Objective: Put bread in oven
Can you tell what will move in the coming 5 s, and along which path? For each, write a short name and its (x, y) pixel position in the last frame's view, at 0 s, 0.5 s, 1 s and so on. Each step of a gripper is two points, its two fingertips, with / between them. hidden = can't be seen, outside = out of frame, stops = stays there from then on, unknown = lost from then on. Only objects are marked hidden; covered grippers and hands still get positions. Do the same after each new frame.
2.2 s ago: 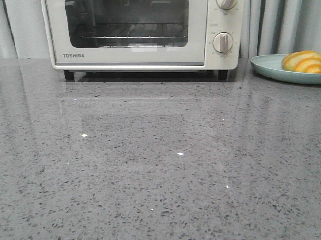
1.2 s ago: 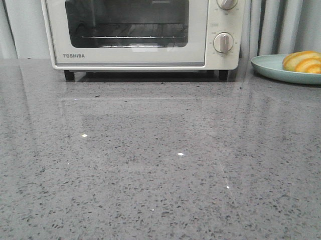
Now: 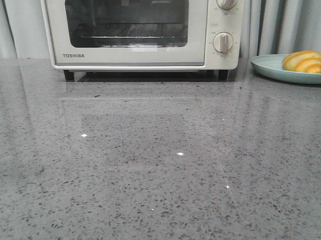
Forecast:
toaster oven door with glass window: (127, 30) (127, 30) (127, 30) (127, 30) (124, 46) (120, 82) stops
golden croissant: (305, 62) (305, 62) (305, 62) (305, 62) (305, 62) (305, 62) (305, 62) (307, 58) (312, 40) hidden (121, 19)
right gripper: outside outside outside outside outside outside outside (310, 65)/(318, 58) (318, 47)/(320, 38) outside (132, 27)/(144, 20)

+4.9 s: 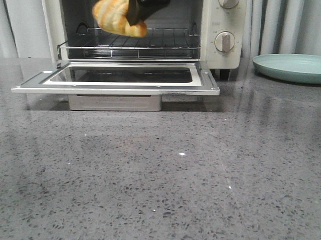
golden croissant: (118, 18) (129, 25) (131, 26) stops
right gripper: (131, 25)/(139, 18) (135, 35)/(162, 30) outside outside outside outside outside outside outside outside outside

